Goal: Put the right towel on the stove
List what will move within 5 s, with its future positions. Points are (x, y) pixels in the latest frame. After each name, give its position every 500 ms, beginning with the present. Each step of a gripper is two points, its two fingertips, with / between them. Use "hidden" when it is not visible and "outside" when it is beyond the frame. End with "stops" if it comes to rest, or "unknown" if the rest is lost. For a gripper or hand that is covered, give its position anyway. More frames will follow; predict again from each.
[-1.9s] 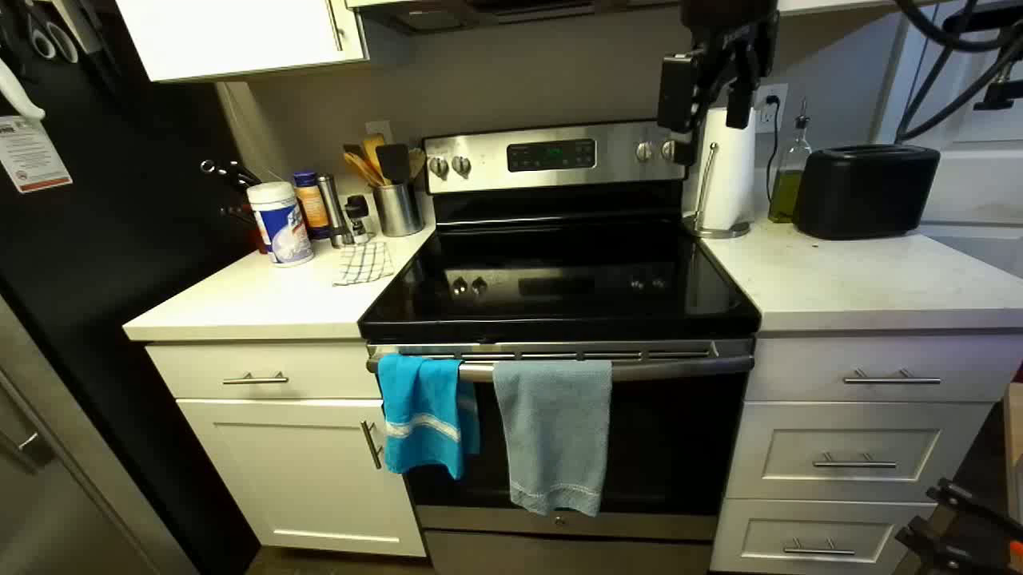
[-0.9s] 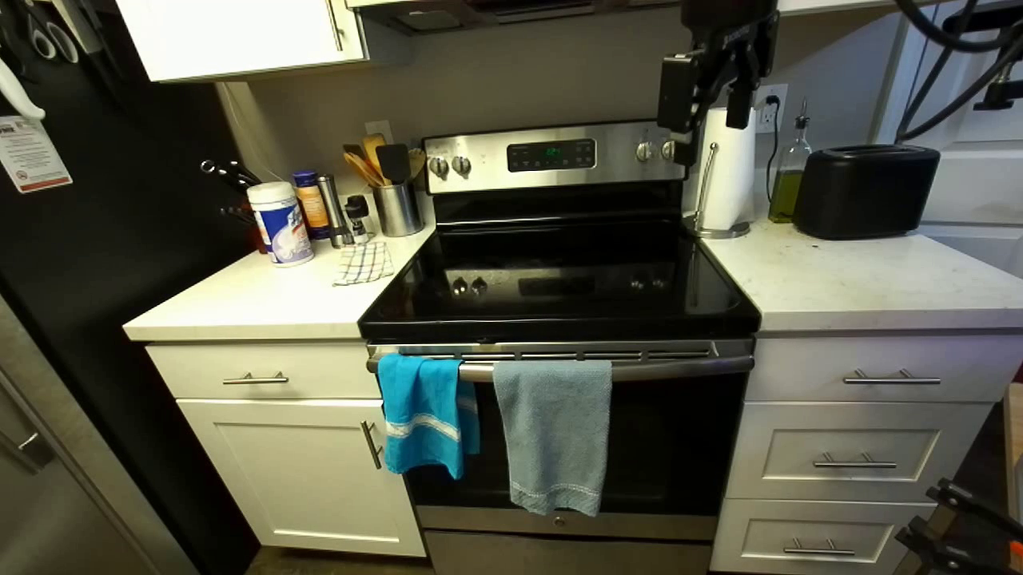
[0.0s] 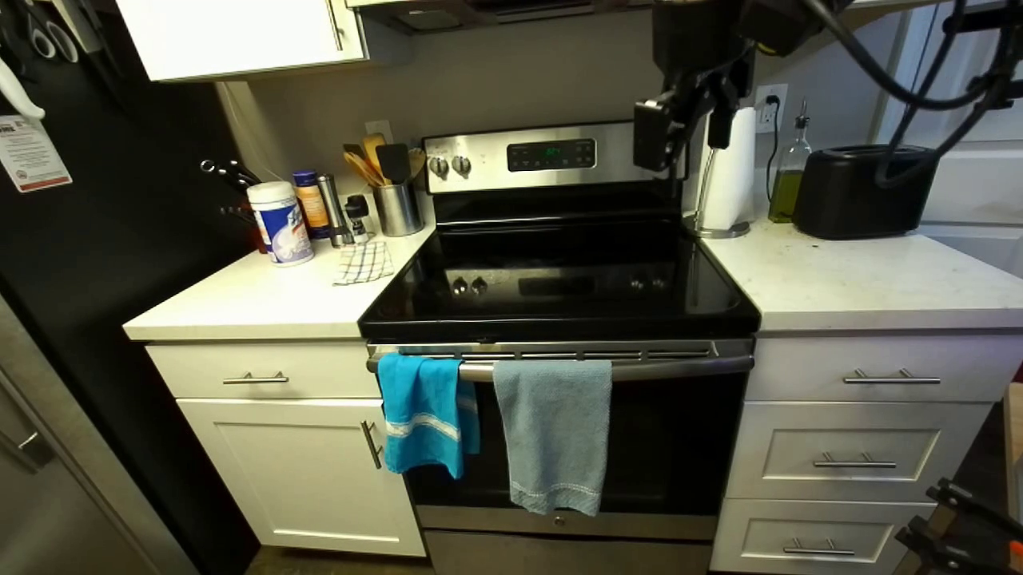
gripper: (714, 146)/(664, 190) (621, 109)/(580, 155) (559, 121)/(525, 166) (502, 147)/(472, 187) (496, 217)/(472, 253) (526, 263)/(506, 297) (534, 288)/(517, 324) (534, 295)/(518, 331) (534, 297)/(518, 334) (527, 326)/(512, 364) (523, 348)/(511, 387)

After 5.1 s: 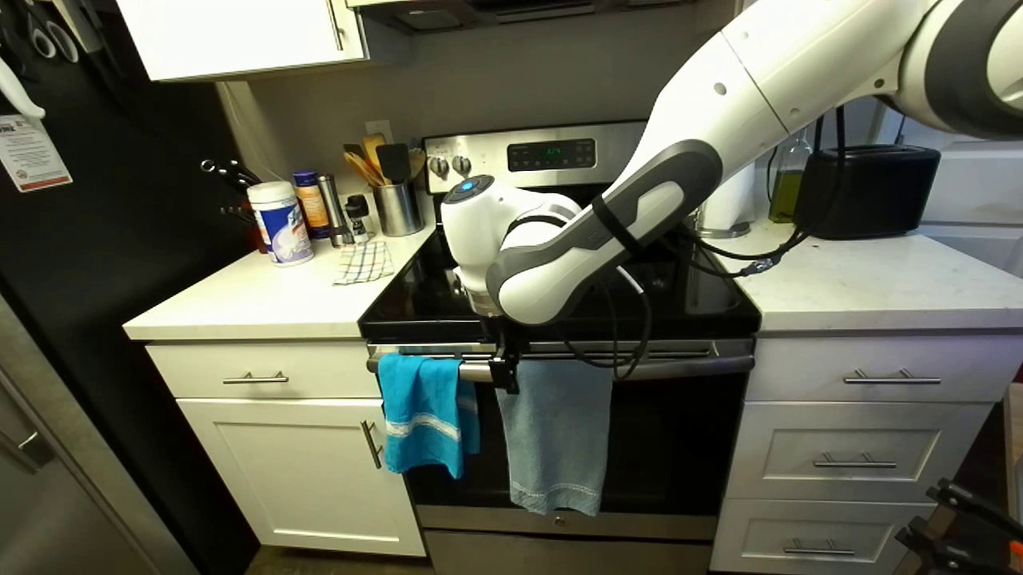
gripper: (525, 350)/(514, 389) (535, 352)/(531, 391) (543, 359)/(542, 398) (533, 358)/(531, 396) (525, 357)/(522, 395) (531, 360)/(529, 399) (536, 357)/(534, 396) (539, 355)/(536, 393) (540, 362)/(538, 388) (538, 362)/(537, 372) (534, 364)/(534, 367)

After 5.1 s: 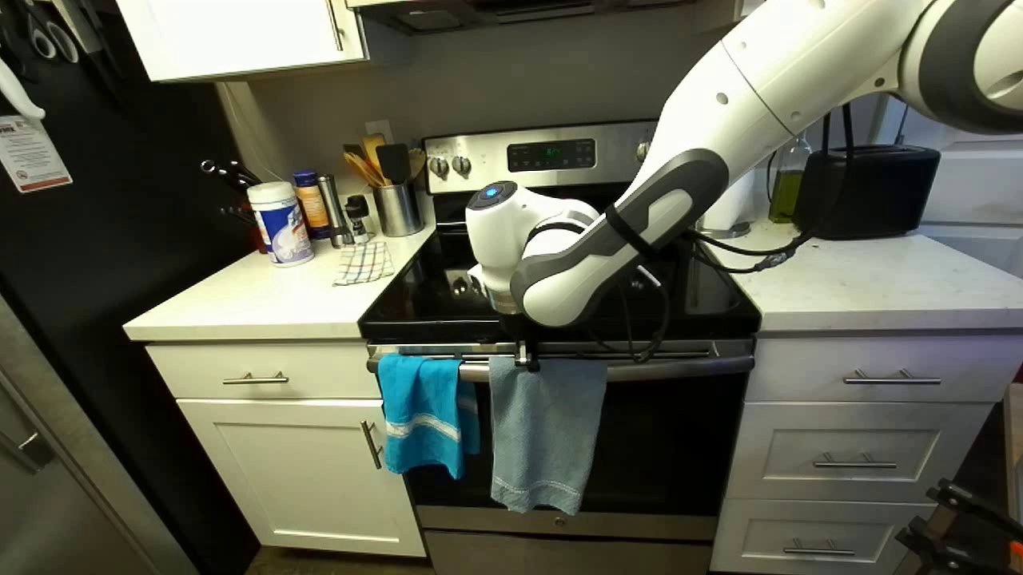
grey-blue towel: (543, 431) (540, 419) (542, 402) (552, 379) (564, 355) (576, 331) (577, 306) (578, 281) (570, 268) (566, 263) (563, 277)
gripper: (534, 364)/(534, 367) (533, 348)/(532, 351) (537, 323)/(537, 326) (550, 296)/(549, 299) (573, 260)/(572, 262) (592, 247)/(591, 249) (599, 238)/(598, 240) (585, 199)/(584, 201) (573, 189)/(572, 191) (570, 189)/(569, 191) (577, 191)/(570, 201)

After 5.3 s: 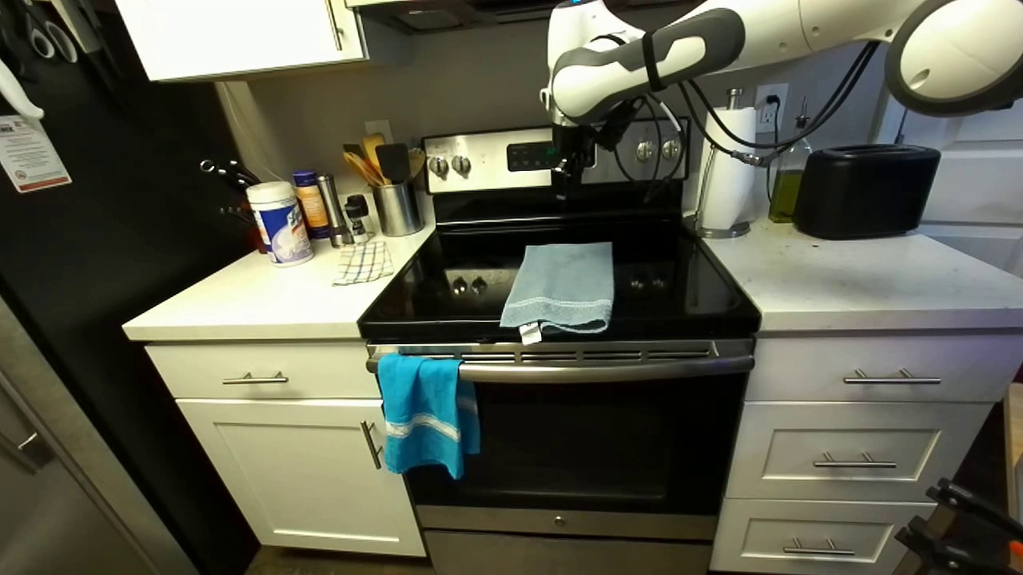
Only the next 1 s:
gripper: (577, 187)/(564, 205) (552, 206)/(535, 226) (542, 225)/(523, 247)

